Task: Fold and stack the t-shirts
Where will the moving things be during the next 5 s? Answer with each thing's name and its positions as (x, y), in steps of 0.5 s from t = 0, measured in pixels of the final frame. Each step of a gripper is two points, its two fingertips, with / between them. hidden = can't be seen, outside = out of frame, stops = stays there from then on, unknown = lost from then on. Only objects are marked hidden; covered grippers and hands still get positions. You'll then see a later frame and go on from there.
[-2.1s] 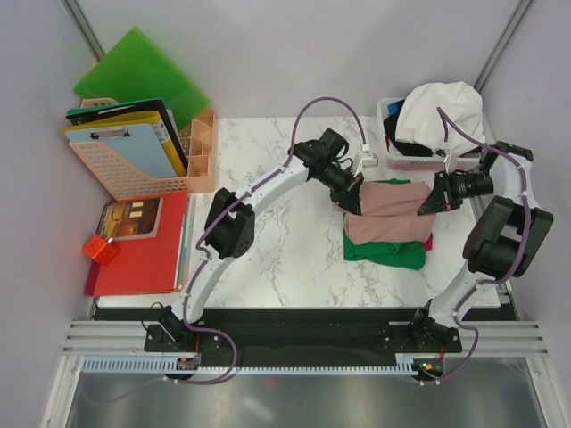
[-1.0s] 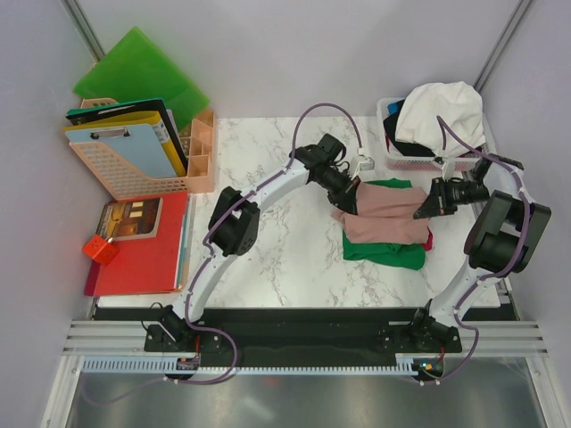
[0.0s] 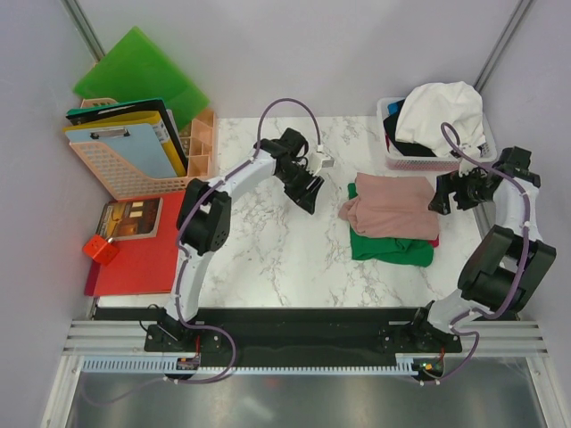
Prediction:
pink t-shirt: (393, 207) (393, 207) (393, 207) (390, 209) (392, 214) (394, 221) stops
robot's left gripper: (307, 206)/(314, 213) (295, 198)/(303, 209) (284, 198)/(293, 209) (280, 198)/(289, 208) (279, 200)/(289, 210) (279, 200)/(288, 210) (285, 206)/(294, 215) (307, 221)/(313, 229) (325, 187)/(333, 196) (334, 209)/(342, 217) (343, 207)/(353, 218)
robot's right gripper: (430, 206)/(452, 198) (415, 238)/(432, 223) (388, 241)/(401, 226) (389, 234)/(389, 234) (394, 239)/(394, 239) (393, 267)/(404, 249) (397, 261)/(411, 238) (387, 236)/(405, 218) (390, 239)/(410, 221) (391, 240)/(412, 223) (392, 243)/(412, 226)

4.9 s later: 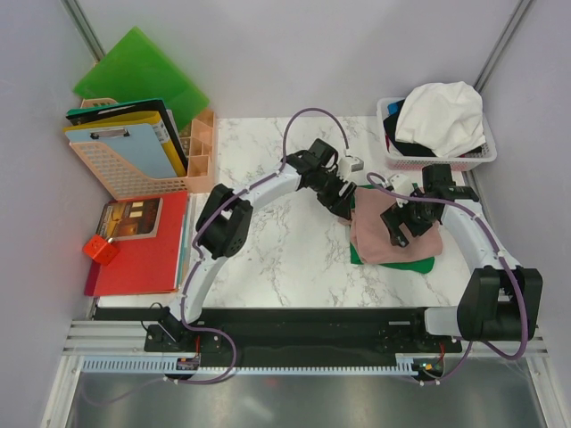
robot's left gripper: (341, 209)/(351, 219) (351, 219)/(352, 221) (344, 213)/(352, 224) (317, 220)/(326, 234) (307, 210)/(317, 224) (302, 207)/(312, 221) (253, 191)/(268, 203) (245, 196)/(260, 208) (245, 198)/(260, 209) stops
robot's right gripper: (392, 242)/(412, 225) (393, 243)/(414, 226) (393, 244)/(413, 227) (391, 244)/(411, 227) (400, 271)/(413, 245) (382, 275)/(390, 248) (331, 257)/(331, 257) (325, 228)/(325, 228) (351, 229)/(351, 229) (353, 210)/(353, 210) (362, 186)/(362, 186)

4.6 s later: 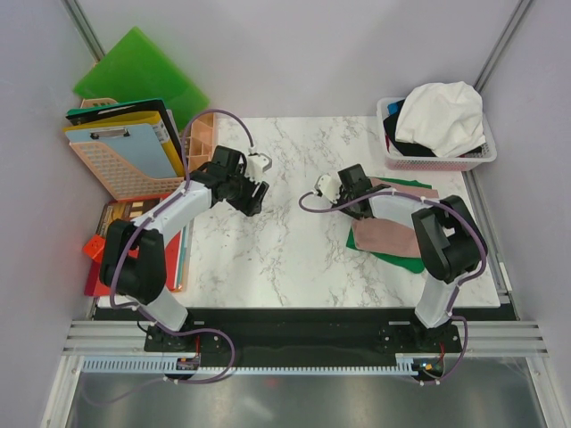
pink t-shirt: (396, 220) (397, 220) (397, 219) (397, 219) (397, 218) (397, 218) (397, 218) (399, 209) (399, 202) (398, 199) (397, 197)
robot's right gripper: (354, 208)/(354, 208) (363, 183)/(363, 183) (381, 167)/(381, 167) (365, 207)/(383, 184) (389, 266)/(402, 240) (387, 269)/(397, 247) (392, 247)/(392, 247) (402, 210)/(402, 210) (416, 194)/(416, 194) (424, 180)/(424, 180) (427, 172)/(427, 172)

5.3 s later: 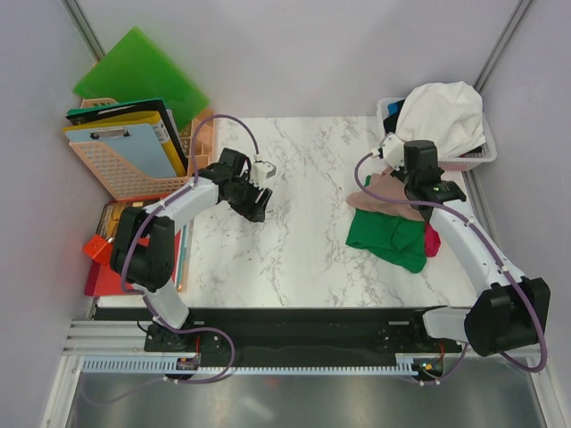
pink t-shirt: (397, 196) (397, 203) (396, 214) (395, 219) (395, 221) (395, 221) (396, 225) (419, 222) (435, 219) stops
green t-shirt: (393, 223) (393, 223) (393, 223) (393, 223) (393, 223) (393, 223) (393, 224) (415, 220) (430, 218) stops
robot's left gripper: (251, 209)/(264, 219) (252, 210)/(265, 220) (252, 210)/(265, 220) (252, 210)/(265, 220) (256, 211)/(269, 222) (256, 212)/(268, 223) (256, 213)/(268, 224) (256, 214)/(268, 225) (258, 215)/(270, 226) stops
robot's right gripper: (427, 171)/(427, 171) (422, 187)/(430, 179) (408, 217)/(427, 197) (414, 232)/(434, 209) (389, 222)/(401, 211) (389, 218)/(399, 211) (386, 248)/(403, 240) (413, 240)/(433, 236) (426, 237)/(446, 233) (430, 210)/(454, 199) (390, 203)/(409, 193)

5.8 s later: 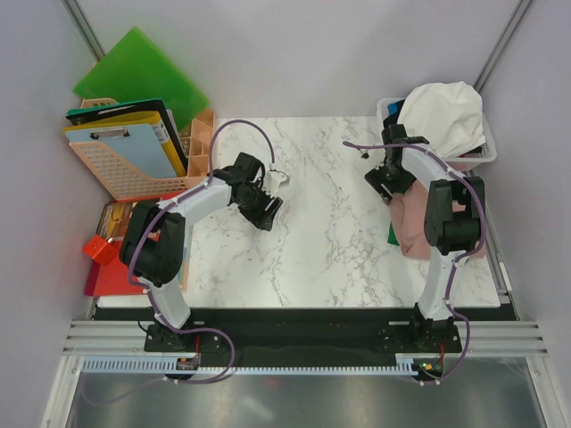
pink t-shirt: (436, 219) (437, 218) (438, 218) (439, 217) (439, 218) (438, 219) (438, 219) (438, 219) (461, 213) (458, 209) (452, 207)
green t-shirt: (431, 218) (431, 218) (431, 218) (431, 218) (431, 218) (431, 218) (431, 218) (431, 218) (455, 214) (452, 211) (445, 208)
robot's right gripper: (387, 203)/(403, 190) (393, 198)/(405, 188) (400, 195)/(400, 195) (421, 179)/(421, 179) (431, 180)/(437, 178) (414, 174)/(441, 167) (418, 219)/(448, 216) (425, 211)/(454, 212) (449, 218)/(476, 223) (453, 213)/(480, 213) (432, 214)/(458, 209)

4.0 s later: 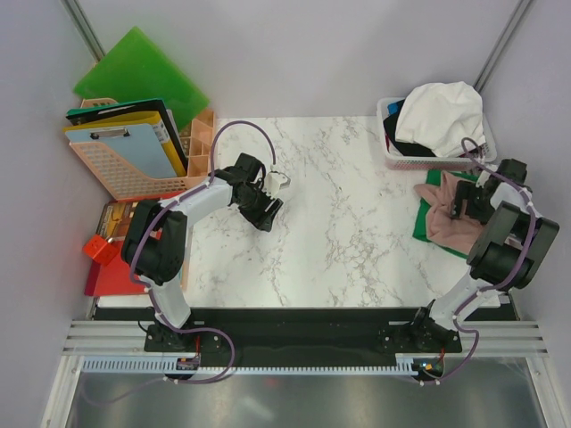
pink t-shirt: (463, 212) (457, 209) (451, 206) stops
green t-shirt: (458, 214) (451, 211) (444, 208) stops
robot's left gripper: (259, 218)/(271, 230) (259, 218)/(271, 229) (259, 218)/(271, 229) (259, 218)/(270, 229) (252, 203)/(266, 217) (205, 201)/(233, 210) (209, 196)/(236, 206) (187, 151)/(220, 160) (178, 121)/(214, 133) (183, 118)/(219, 123) (172, 127)/(208, 127)
robot's right gripper: (453, 217)/(480, 223) (451, 213)/(477, 212) (433, 213)/(458, 208) (433, 201)/(460, 195) (449, 137)/(493, 128) (395, 200)/(421, 201) (400, 189)/(429, 186) (422, 131)/(457, 127) (440, 71)/(480, 68) (431, 118)/(468, 117) (424, 133)/(459, 133)

